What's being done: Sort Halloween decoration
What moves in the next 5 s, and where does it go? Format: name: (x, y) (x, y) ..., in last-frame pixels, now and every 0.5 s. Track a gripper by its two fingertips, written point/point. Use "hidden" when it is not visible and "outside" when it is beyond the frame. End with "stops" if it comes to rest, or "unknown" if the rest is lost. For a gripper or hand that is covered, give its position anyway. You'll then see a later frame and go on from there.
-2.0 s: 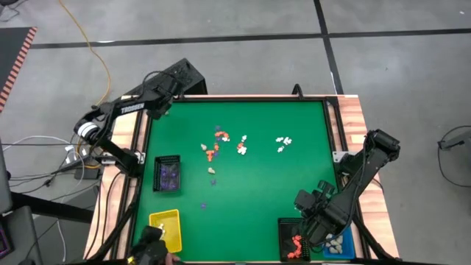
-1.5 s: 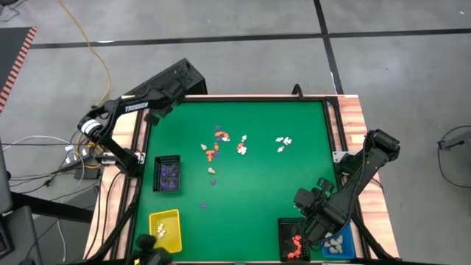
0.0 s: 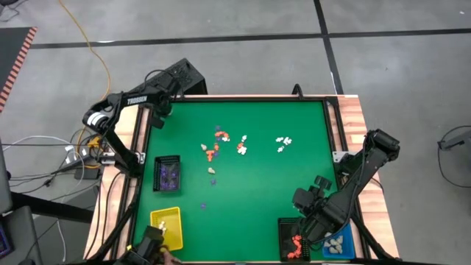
gray skull decoration: hidden hidden hidden (182, 111) (191, 117) (199, 123) (201, 124) (201, 124) hidden hidden hidden
robot's left gripper: (166, 113)/(166, 113) (182, 122)/(182, 122) (180, 104)/(180, 104) (174, 104)/(174, 104) (185, 115)/(185, 115) (200, 117)/(200, 117) (182, 107)/(182, 107) (170, 121)/(170, 121) (175, 128)/(175, 128) (177, 132)/(177, 132) (178, 132)/(178, 132)
robot's right gripper: (303, 201)/(307, 192) (300, 199)/(304, 190) (298, 197)/(302, 188) (298, 196)/(302, 187) (298, 196)/(302, 187) (284, 185)/(288, 176) (249, 138)/(256, 131) (207, 129)/(212, 121) (197, 124)/(203, 114) stops

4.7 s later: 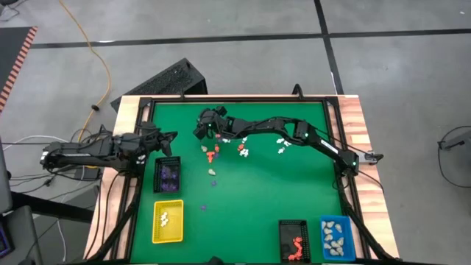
robot's left gripper: (177, 133)/(177, 133) (178, 133)/(178, 133) (178, 133)/(178, 133) (178, 133)/(178, 133) (179, 135)/(179, 135) (177, 134)/(179, 136) (177, 135)/(179, 137) (177, 135)/(179, 137) (177, 136)/(179, 138) (176, 135)/(179, 137) (181, 138)/(184, 141)
robot's right gripper: (196, 121)/(204, 114) (198, 123)/(204, 118) (202, 126)/(204, 125) (205, 135)/(206, 134) (203, 147)/(204, 143) (204, 141)/(205, 131) (207, 139)/(210, 129) (208, 138)/(210, 132) (209, 139)/(210, 135) (217, 140)/(217, 135) (257, 169)/(257, 164)

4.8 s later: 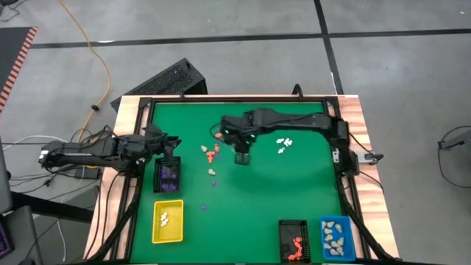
robot's left gripper: (179, 138)/(181, 141) (189, 141)/(191, 144) (199, 146)/(201, 150) (200, 144)/(201, 147) (199, 143)/(202, 147) (197, 141)/(199, 146) (193, 139)/(195, 144) stops
robot's right gripper: (238, 153)/(238, 148) (277, 200)/(279, 195) (330, 229)/(334, 225) (337, 237)/(341, 234) (336, 237)/(344, 231) (300, 196)/(307, 189) (248, 149)/(254, 139) (226, 127)/(231, 120) (220, 137)/(225, 130) (223, 136)/(225, 135) (223, 137)/(224, 136)

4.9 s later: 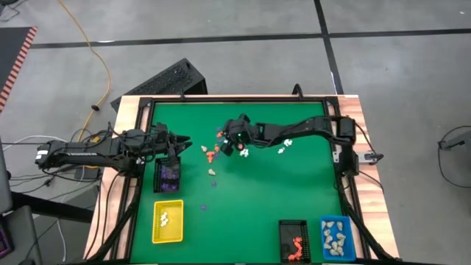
robot's right gripper: (222, 134)/(222, 133) (253, 175)/(253, 174) (287, 219)/(288, 218) (290, 237)/(291, 236) (290, 239)/(295, 232) (255, 170)/(259, 162) (223, 131)/(226, 124) (212, 128)/(218, 120) (210, 123)/(217, 117) (214, 126)/(222, 120) (214, 130)/(222, 125)

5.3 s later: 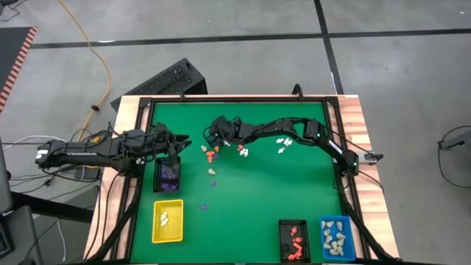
robot's right gripper: (215, 131)/(221, 127) (217, 129)/(217, 129) (209, 131)/(209, 130) (211, 126)/(219, 120) (211, 128)/(220, 123) (212, 129)/(220, 124) (213, 129)/(220, 125) (215, 129)/(218, 127) (216, 131)/(216, 130) (210, 136)/(210, 136) (224, 141)/(226, 137)

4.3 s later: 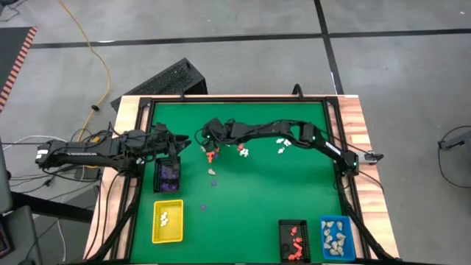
orange decoration: (216, 148) (216, 148) (216, 148) (216, 148) (216, 149) (221, 161) (224, 168) stops
purple decoration: hidden hidden hidden (212, 132) hidden (222, 143) (222, 143) (222, 143) hidden hidden hidden
purple decoration: (216, 155) (216, 155) (216, 155) (216, 155) (216, 155) (217, 164) (218, 170) stops
robot's left gripper: (189, 137)/(191, 141) (186, 134)/(189, 138) (191, 126)/(193, 128) (209, 128)/(209, 128) (209, 132)/(209, 132) (224, 151)/(224, 151) (222, 159)/(222, 159) (190, 144)/(191, 146) (182, 143)/(183, 149) stops
robot's right gripper: (214, 134)/(214, 134) (209, 137)/(209, 136) (242, 137)/(243, 134) (259, 134)/(261, 133) (260, 140)/(261, 139) (260, 142)/(261, 141) (260, 147)/(262, 145) (225, 146)/(230, 136) (220, 150)/(222, 140) (221, 149)/(223, 141) (224, 144)/(224, 142)

